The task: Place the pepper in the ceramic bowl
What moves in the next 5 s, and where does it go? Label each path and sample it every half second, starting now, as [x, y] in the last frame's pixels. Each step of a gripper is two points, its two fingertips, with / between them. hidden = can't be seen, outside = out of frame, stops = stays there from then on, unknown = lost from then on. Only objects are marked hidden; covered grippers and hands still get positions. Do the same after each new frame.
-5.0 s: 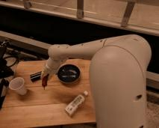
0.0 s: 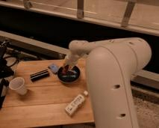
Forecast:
red chili pepper: [65, 70] [65, 70] [64, 71] [64, 71] [64, 72] [64, 72] [63, 73] [63, 73] [63, 73] stops
robot's right gripper: [64, 68]/[68, 70] [70, 65]/[74, 67] [63, 66]/[67, 68] [63, 67]/[67, 69] [63, 68]/[66, 70] [61, 68]/[68, 71] [61, 69]/[68, 72] [62, 70]/[66, 72] [62, 71]/[65, 73] [61, 72]/[65, 74] [59, 72]/[66, 76]

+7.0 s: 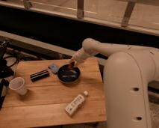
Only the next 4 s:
red chili pepper: [71, 66] [69, 66] [68, 67] [65, 67] [64, 68] [63, 69] [62, 69] [64, 72] [65, 76]
robot's right gripper: [71, 65]/[72, 65] [77, 65]/[78, 65] [68, 65]/[69, 66] [64, 66]/[65, 67] [63, 67]/[64, 68] [62, 69]/[64, 70] [59, 68]/[66, 72] [58, 68]/[66, 73] [57, 68]/[66, 73]

